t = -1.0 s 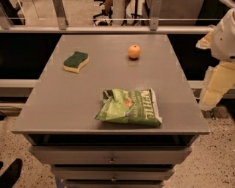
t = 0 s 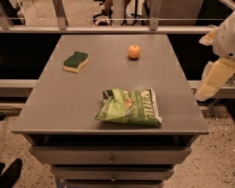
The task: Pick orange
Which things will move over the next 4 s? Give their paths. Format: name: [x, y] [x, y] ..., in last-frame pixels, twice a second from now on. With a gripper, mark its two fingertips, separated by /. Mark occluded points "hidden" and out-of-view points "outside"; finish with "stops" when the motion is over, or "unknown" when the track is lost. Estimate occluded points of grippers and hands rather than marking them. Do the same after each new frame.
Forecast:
orange: [134, 52] [134, 52] [134, 52] [134, 52] [134, 52] [134, 52] [138, 47] [142, 41] [147, 34]
robot gripper: [199, 98]/[200, 41] [180, 77]/[190, 32] [161, 68]/[174, 32] [143, 62]/[157, 33] [134, 59]/[147, 37] [130, 58]/[141, 41] [132, 53]/[141, 39] [138, 46]/[144, 34] [143, 39]/[147, 29]

